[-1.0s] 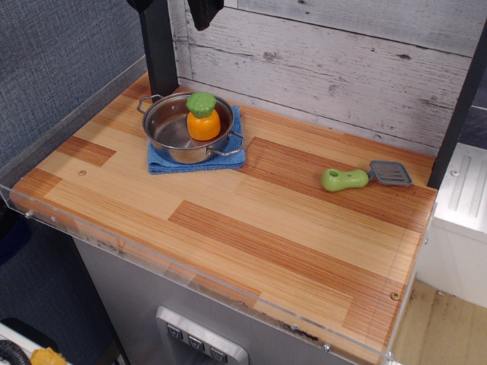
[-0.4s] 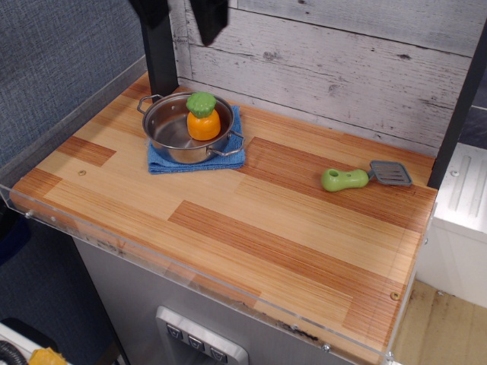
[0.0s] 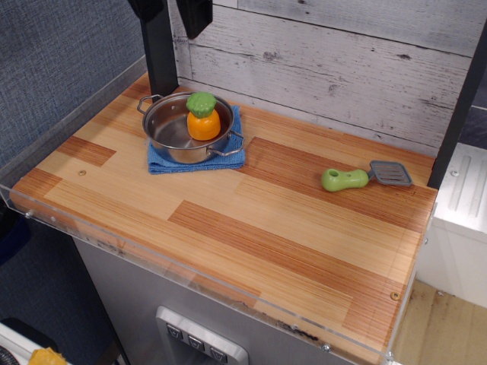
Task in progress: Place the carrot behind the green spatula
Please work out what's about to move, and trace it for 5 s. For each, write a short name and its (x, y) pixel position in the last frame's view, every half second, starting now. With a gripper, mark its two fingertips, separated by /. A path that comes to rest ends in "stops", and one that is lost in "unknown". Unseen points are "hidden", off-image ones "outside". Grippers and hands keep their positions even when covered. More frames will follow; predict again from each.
orange toy carrot with green top: (203, 117) (203, 117) (203, 117) (202, 117) (198, 115) (203, 110) (213, 82) (270, 47) (313, 55) (325, 89) (337, 122)
black robot gripper: (146, 21)/(192, 37) (163, 54)/(206, 71) (169, 90)/(212, 106) (170, 107)/(208, 120) (173, 116)/(200, 124) (177, 111)/(204, 120) (186, 81)/(215, 90) (242, 43)/(272, 56) (282, 49)/(310, 65) (297, 81)/(321, 98) (311, 113)/(332, 132)

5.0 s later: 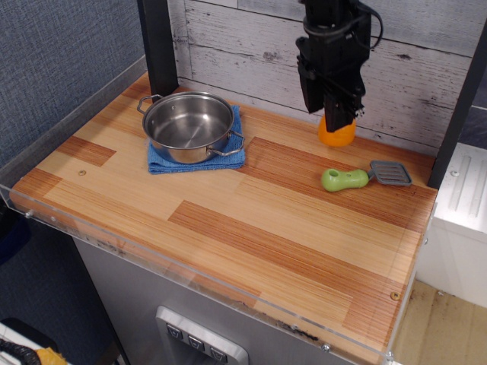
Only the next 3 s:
orange toy carrot with green top: (337, 122) (336, 138) (336, 142) stops
black robot gripper: (311, 113)/(332, 132) (311, 128)/(330, 148) (298, 135)/(330, 164) (296, 121)/(330, 150) (275, 90)/(315, 115) (264, 71)/(306, 94) (263, 65)/(305, 90)

